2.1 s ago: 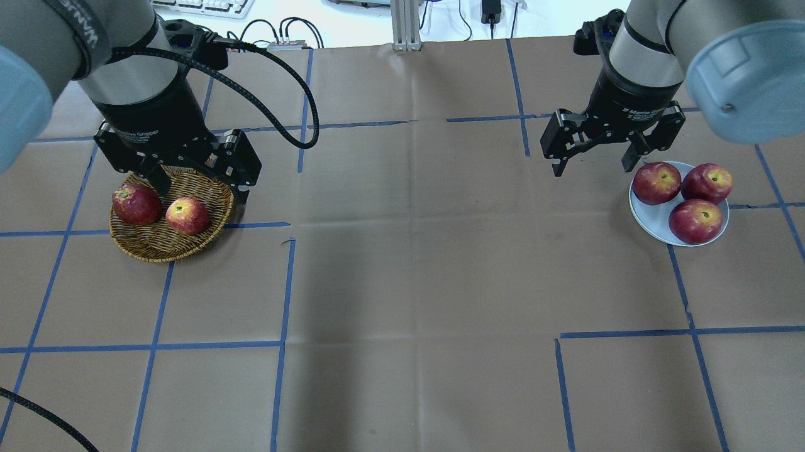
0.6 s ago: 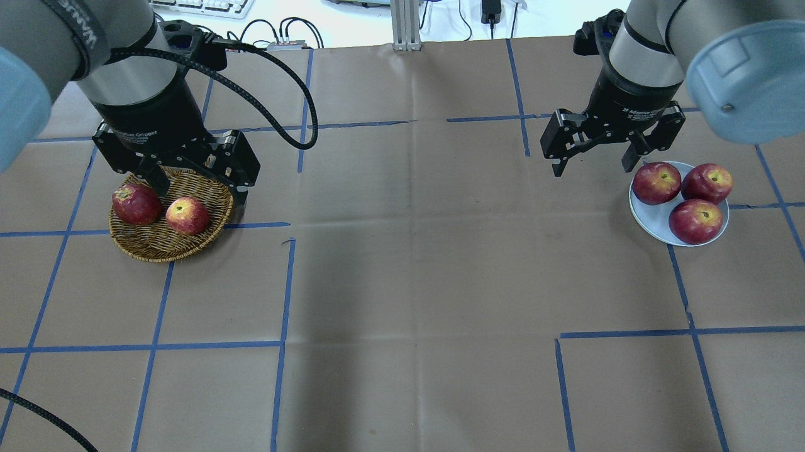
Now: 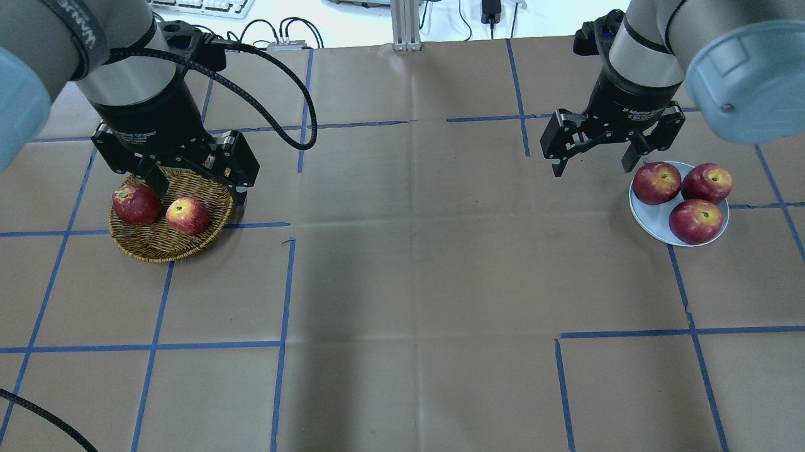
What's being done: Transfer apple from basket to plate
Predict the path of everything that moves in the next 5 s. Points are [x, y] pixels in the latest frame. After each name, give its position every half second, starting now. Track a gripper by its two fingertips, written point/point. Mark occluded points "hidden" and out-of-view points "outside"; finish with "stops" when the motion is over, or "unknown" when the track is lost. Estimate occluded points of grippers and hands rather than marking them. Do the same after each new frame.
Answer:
red-yellow apple: [187, 216] [187, 216] [187, 216] [187, 216] [187, 216] [187, 216] [187, 216] [192, 217] [202, 194] [235, 174] [337, 187]
robot's left gripper: [168, 193]/[240, 201] [161, 198]/[230, 208] [115, 199]/[180, 212] [96, 219]/[153, 228] [132, 192]/[172, 205] [153, 187]/[187, 203] [169, 202]/[201, 217] [181, 217]/[207, 229] [181, 189]/[200, 197] [239, 167]/[263, 174] [329, 189]/[356, 193]

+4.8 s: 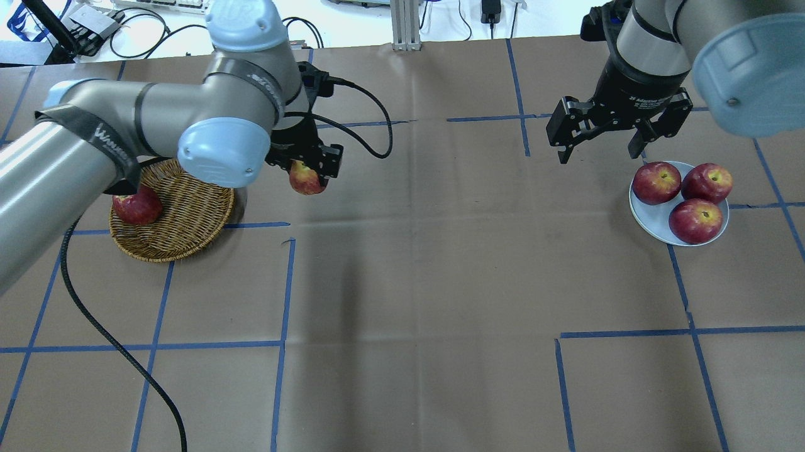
red-yellow apple: [308, 176] [385, 205] [419, 224] stops
robot's left gripper: [297, 177]/[323, 182] [372, 206]/[398, 209] [407, 223]/[432, 226] [410, 227]/[434, 230] [403, 224]/[436, 228] [393, 212]/[438, 217] [358, 200]/[409, 209] [251, 193]/[311, 208] [136, 225]/[206, 240] [134, 238]/[203, 252] [130, 239]/[199, 252]
robot's right gripper: [564, 157]/[629, 153] [563, 158]/[627, 153] [563, 160]/[627, 155] [562, 157]/[625, 153] [561, 156]/[625, 153] [561, 156]/[625, 153] [561, 156]/[624, 153] [555, 156]/[619, 152] [478, 161]/[537, 158] [411, 179]/[463, 179] [399, 204]/[444, 204]

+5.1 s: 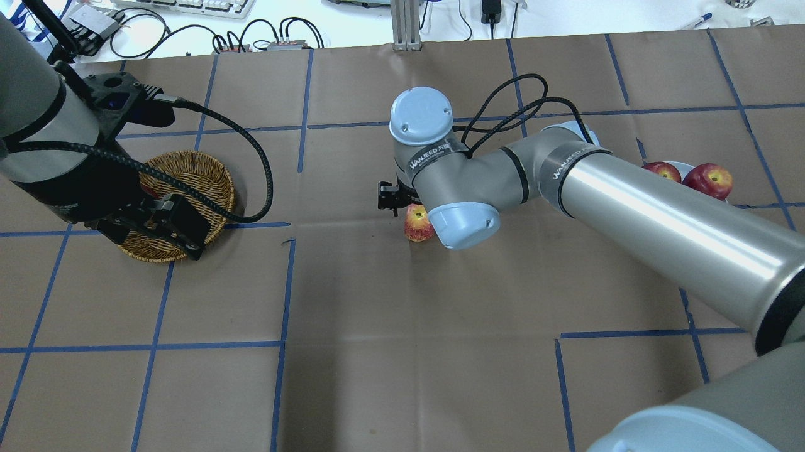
red-yellow apple: [420, 222] [419, 224] [420, 222] [434, 193] [561, 145] [683, 149] [719, 162] [714, 170] [707, 177] [701, 181] [701, 181]
robot's right gripper: [399, 208]/[445, 207] [403, 220]/[446, 220] [410, 219]/[439, 219] [421, 190]/[449, 190] [544, 141]/[575, 140] [661, 149]/[693, 145] [699, 161]/[728, 156] [692, 174]/[720, 169] [688, 180]/[716, 176] [692, 156]/[742, 147] [663, 127]/[716, 116]

